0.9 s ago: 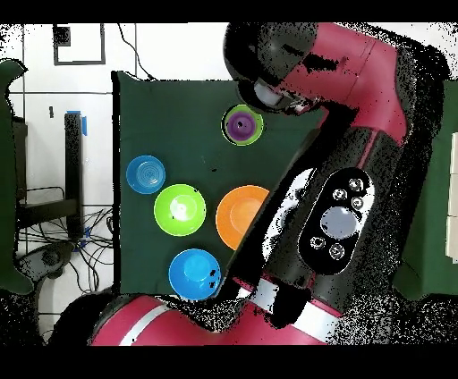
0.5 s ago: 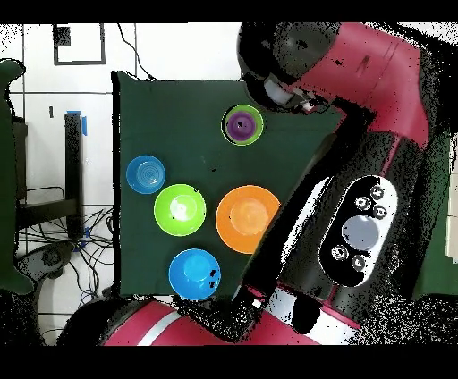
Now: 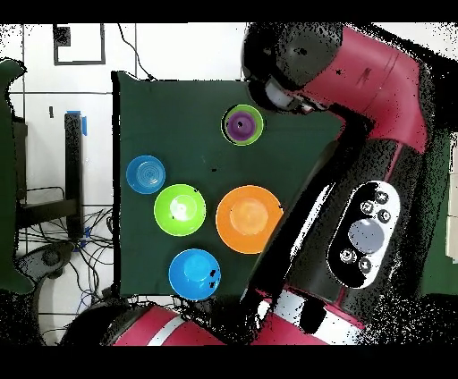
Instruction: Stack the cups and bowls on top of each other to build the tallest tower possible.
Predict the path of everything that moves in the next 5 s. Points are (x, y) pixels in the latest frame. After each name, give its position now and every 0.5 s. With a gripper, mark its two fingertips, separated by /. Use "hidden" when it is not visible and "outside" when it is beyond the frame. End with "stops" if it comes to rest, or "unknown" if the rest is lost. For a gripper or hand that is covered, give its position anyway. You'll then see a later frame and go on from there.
gripper: (288, 88)/(302, 101) (285, 90)/(298, 103) (281, 103)/(293, 114) (280, 116)/(292, 127) (278, 133)/(290, 143) (275, 155)/(286, 165) (275, 169)/(286, 179) (279, 174)/(289, 185) (292, 176)/(301, 188) (300, 184)/(309, 196) (296, 196)/(304, 208)

